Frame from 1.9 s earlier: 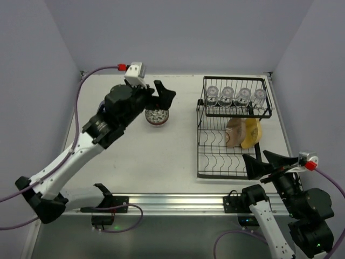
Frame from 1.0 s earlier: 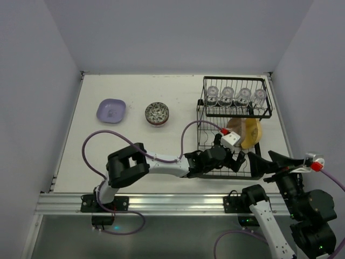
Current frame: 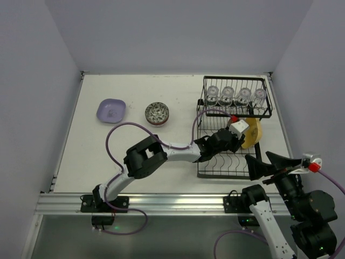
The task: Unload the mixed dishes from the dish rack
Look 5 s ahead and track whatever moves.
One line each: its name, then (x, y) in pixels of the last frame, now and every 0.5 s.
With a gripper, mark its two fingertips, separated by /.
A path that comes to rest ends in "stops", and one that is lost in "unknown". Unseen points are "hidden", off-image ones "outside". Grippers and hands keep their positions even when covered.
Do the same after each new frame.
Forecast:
brown square dish: (235, 132) (236, 133) (238, 134) (240, 136) (198, 134) (123, 99) (107, 99) (108, 106) (110, 109) stops
robot's left gripper: (241, 137)/(244, 140) (243, 137)/(245, 138) (242, 142)/(244, 144) (243, 150)/(244, 152) (206, 154)/(208, 156) (130, 100)/(133, 100) (118, 98)/(120, 97) (118, 106)/(120, 105) (114, 105)/(126, 104) (121, 88)/(142, 86) (182, 128)/(200, 136)
robot's right gripper: (248, 155)/(267, 152) (248, 156)/(266, 153) (248, 156)/(267, 153) (249, 157)/(268, 154) (251, 159)/(270, 154) (252, 160)/(270, 155) (248, 159)/(267, 153) (247, 160)/(265, 154) (249, 161)/(267, 155) (249, 162)/(267, 155) (256, 158)/(275, 154)

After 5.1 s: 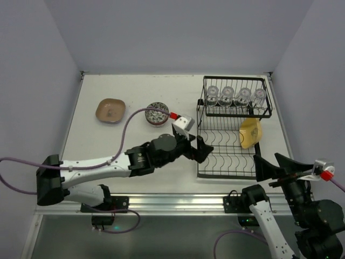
yellow square dish: (251, 133) (251, 133) (251, 133) (251, 133) (251, 133) (254, 134) (259, 138) (242, 142) (144, 104) (106, 101) (107, 106)
robot's left gripper: (195, 137)/(212, 146) (242, 144)/(258, 155) (255, 137)/(268, 147) (257, 140)/(261, 144) (260, 138)/(261, 139) (261, 144)/(262, 144) (265, 153)/(266, 153) (248, 163)/(249, 164) (158, 110)/(159, 110) (118, 101)/(119, 101) (119, 106)/(120, 106)
robot's right gripper: (257, 155)/(276, 153) (265, 146)/(289, 149) (255, 156)/(276, 151) (252, 160)/(273, 153) (252, 161)/(273, 154) (252, 161)/(272, 153) (252, 161)/(273, 154) (255, 161)/(275, 153) (256, 159)/(277, 152) (250, 155)/(271, 148) (246, 154)/(266, 146)

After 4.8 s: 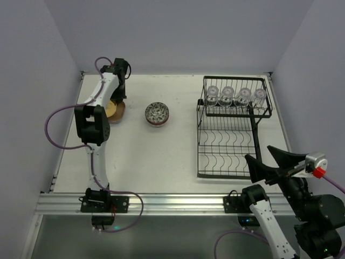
clear drinking glass: (212, 96) (212, 96) (212, 96) (212, 96) (212, 96) (212, 96) (212, 96) (212, 96) (212, 94) (219, 87) (212, 96)
robot's left gripper: (117, 104)/(117, 104) (112, 105)/(126, 107) (106, 94)/(128, 93) (92, 130)/(114, 125) (100, 132)/(121, 128) (103, 131)/(123, 128) (105, 131)/(125, 128) (106, 131)/(126, 128) (106, 131)/(126, 128) (106, 131)/(126, 128) (141, 115)/(151, 122)
robot's right gripper: (248, 154)/(268, 146) (246, 154)/(266, 146) (238, 141)/(257, 137) (230, 115)/(249, 115) (217, 94)/(234, 88) (207, 91)/(218, 78) (209, 98)/(218, 85) (208, 99)/(216, 87) (210, 97)/(215, 89) (219, 85)/(226, 76) (215, 97)/(222, 91)

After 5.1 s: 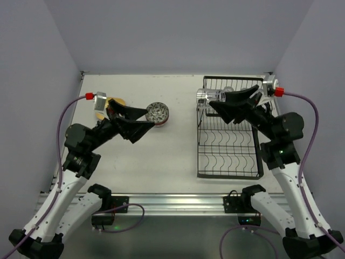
clear drinking glass: (210, 98) (193, 112) (189, 111) (184, 109) (164, 125) (160, 141) (164, 144) stops
robot's left gripper: (147, 111)/(154, 122) (175, 114)/(174, 128) (187, 120)/(187, 120) (181, 110)/(181, 110) (162, 139)/(162, 139) (166, 148)/(166, 148) (162, 143)/(171, 151) (131, 115)/(152, 120) (108, 133)/(130, 134) (110, 132)/(132, 132) (112, 132)/(134, 133)
robot's right gripper: (210, 101)/(216, 93) (196, 114)/(196, 106) (193, 117)/(193, 108) (201, 111)/(211, 101) (234, 118)/(254, 116) (231, 124)/(252, 121) (230, 124)/(251, 122) (224, 112)/(245, 110) (222, 88)/(241, 89) (219, 92)/(235, 92) (220, 92)/(232, 92)

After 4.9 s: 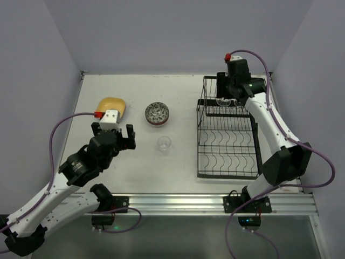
clear drinking glass: (224, 96) (229, 94) (209, 121) (203, 125) (200, 124) hidden (142, 139) (145, 143) stops
robot's left gripper: (112, 132)/(134, 133) (128, 129)/(147, 132) (184, 121)/(186, 134) (195, 127)/(193, 136) (196, 130)/(196, 130) (153, 116)/(153, 116) (147, 143)/(147, 143) (150, 147)/(150, 147) (149, 144)/(154, 146) (124, 118)/(145, 121) (103, 133)/(125, 133)
robot's right gripper: (220, 93)/(231, 92) (226, 89)/(238, 89) (206, 123)/(209, 115) (203, 128)/(203, 117) (199, 131)/(199, 112) (215, 112)/(230, 108) (214, 122)/(231, 118) (215, 125)/(232, 120) (214, 125)/(231, 120) (225, 106)/(245, 107) (240, 90)/(258, 93)

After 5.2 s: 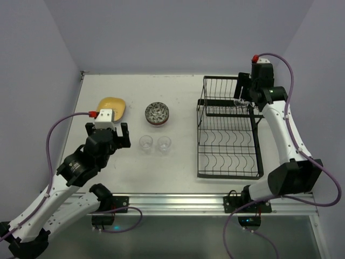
clear drinking glass: (243, 97) (243, 97) (231, 96) (210, 107) (199, 121) (200, 123) (190, 107) hidden (126, 138) (127, 141) (129, 143)
robot's left gripper: (105, 132)/(127, 132) (107, 132)/(128, 132) (109, 131)/(130, 131) (169, 117)/(176, 130) (192, 126)/(190, 139) (196, 132)/(196, 132) (157, 98)/(157, 98) (123, 125)/(123, 125) (131, 140)/(131, 140) (133, 143)/(133, 143) (133, 146)/(136, 147)
robot's right gripper: (239, 93)/(254, 95) (239, 93)/(251, 95) (229, 91)/(239, 92) (206, 112)/(208, 105) (205, 127)/(204, 117) (204, 129)/(202, 118) (217, 104)/(229, 101) (216, 113)/(233, 113) (216, 116)/(233, 115) stops

